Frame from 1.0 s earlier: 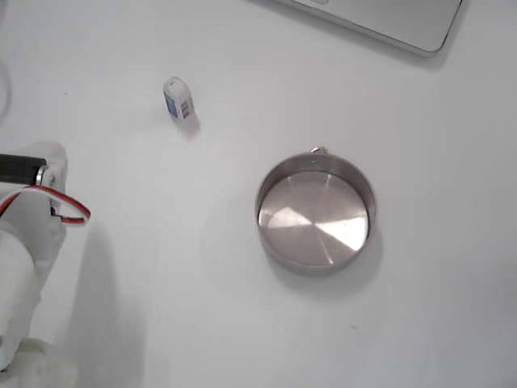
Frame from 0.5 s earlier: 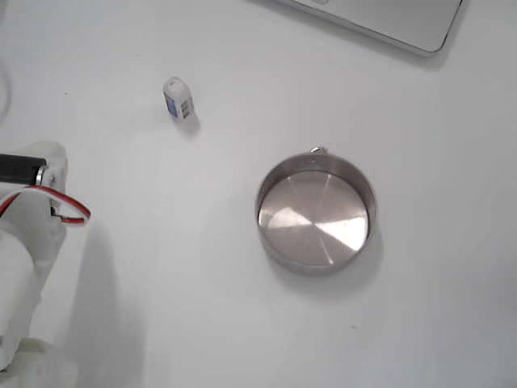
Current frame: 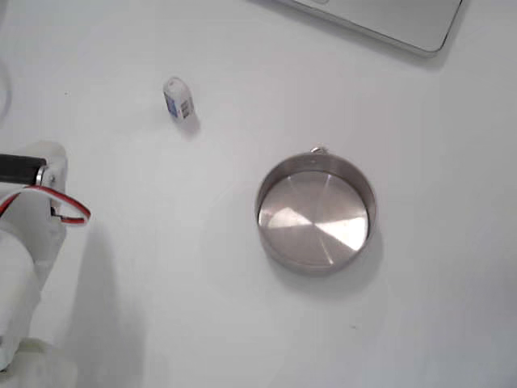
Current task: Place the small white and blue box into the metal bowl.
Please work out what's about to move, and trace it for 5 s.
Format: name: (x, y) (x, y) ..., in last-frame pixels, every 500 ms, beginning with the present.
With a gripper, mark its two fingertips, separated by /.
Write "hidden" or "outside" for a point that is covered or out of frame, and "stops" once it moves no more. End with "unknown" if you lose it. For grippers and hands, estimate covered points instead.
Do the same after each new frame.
white robot gripper: (48, 145)/(59, 147) (48, 145)/(59, 147) (48, 145)/(59, 147) (48, 145)/(59, 147) (53, 145)/(63, 147) (108, 111)/(119, 114) (153, 88)/(171, 93) (159, 105)/(208, 115) (152, 119)/(215, 128) (156, 92)/(219, 100) (158, 82)/(218, 95)

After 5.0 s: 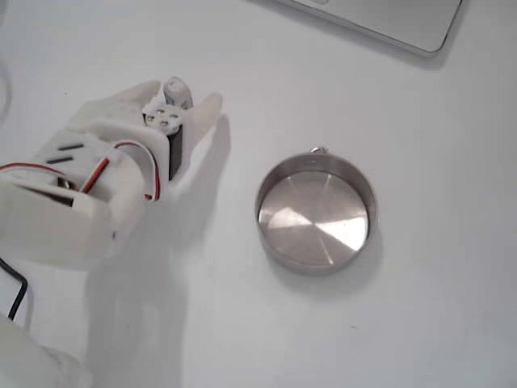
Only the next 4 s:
small white and blue box: (179, 99) (185, 97) (192, 95) (208, 111) (241, 155) (273, 199) (292, 226) stops
white robot gripper: (158, 82)/(218, 95) (174, 78)/(219, 89) (189, 74)/(219, 82) (210, 78)/(230, 85) (240, 94)/(254, 100) (269, 111)/(279, 116) (241, 118)/(248, 123) (128, 112)/(136, 116) (14, 107)/(23, 109)

